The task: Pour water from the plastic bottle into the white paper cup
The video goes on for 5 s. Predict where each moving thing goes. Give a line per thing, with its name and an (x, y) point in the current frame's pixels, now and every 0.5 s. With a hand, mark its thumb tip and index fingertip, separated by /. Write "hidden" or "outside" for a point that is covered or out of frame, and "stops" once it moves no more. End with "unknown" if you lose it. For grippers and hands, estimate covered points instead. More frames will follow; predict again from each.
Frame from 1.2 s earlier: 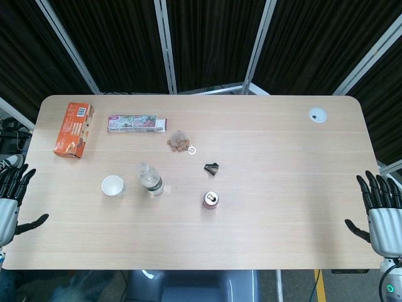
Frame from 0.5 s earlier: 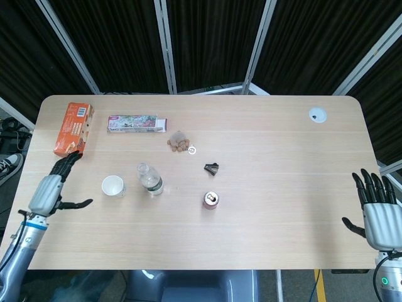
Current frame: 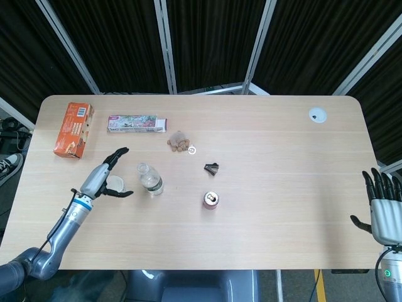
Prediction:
clear plastic bottle: (151, 179) (151, 179) (151, 179) (152, 178) (144, 167) (108, 152) (77, 169) (73, 170) (73, 168) (75, 167) (75, 165)
left robot hand: (133, 192)/(129, 149) (152, 193)/(151, 152) (161, 193)/(161, 154) (165, 185)/(168, 170) (157, 172)/(159, 165) (121, 158)/(122, 149) (88, 177)/(90, 162) (80, 182)/(86, 162) (77, 180)/(85, 161) (78, 179)/(89, 160) (79, 178)/(90, 159)
right robot hand: (351, 216)/(363, 171) (352, 215)/(365, 170) (356, 215)/(369, 170) (356, 214)/(370, 169) (357, 214)/(370, 169) (355, 214)/(369, 169) (353, 214)/(367, 169) (354, 215)/(369, 169) (356, 215)/(371, 170) stops

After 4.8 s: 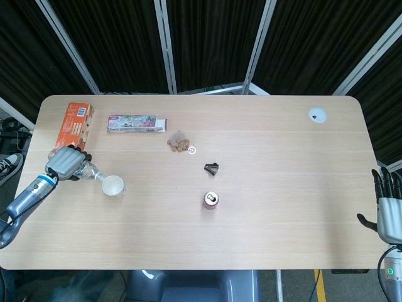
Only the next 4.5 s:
clear plastic bottle: (75, 166) (74, 164) (72, 162) (71, 161) (75, 159) (96, 153) (137, 156) (159, 177) (161, 188) (161, 188)
left robot hand: (79, 179)/(90, 160) (78, 177)/(89, 158) (74, 176)/(87, 157) (74, 174)/(86, 156) (82, 171)/(90, 154) (109, 158)/(110, 150) (150, 162)/(152, 155) (172, 183)/(172, 176) (173, 194)/(173, 178) (170, 199)/(170, 159)

